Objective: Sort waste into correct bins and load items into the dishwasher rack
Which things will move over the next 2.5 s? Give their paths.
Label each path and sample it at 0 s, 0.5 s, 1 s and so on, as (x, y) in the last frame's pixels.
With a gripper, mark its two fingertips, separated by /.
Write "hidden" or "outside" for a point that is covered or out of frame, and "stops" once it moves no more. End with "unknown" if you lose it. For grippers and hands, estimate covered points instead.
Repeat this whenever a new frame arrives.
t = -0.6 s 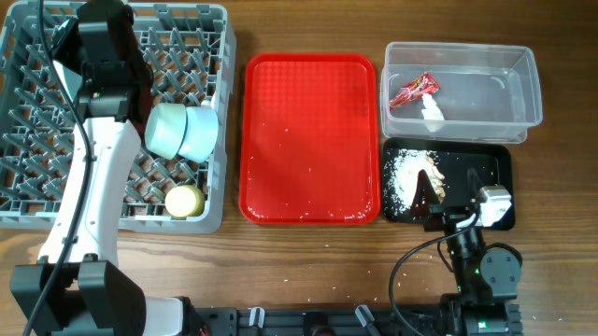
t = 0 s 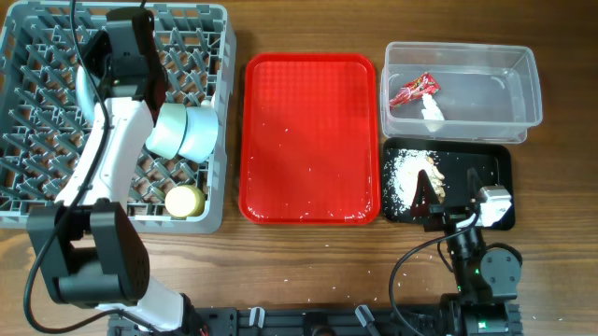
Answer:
robot's left gripper: (81, 47)/(93, 56) (52, 95)/(135, 85) (105, 144)/(184, 157) (133, 165)/(190, 164) (159, 179)/(206, 176) (159, 179)/(206, 176)

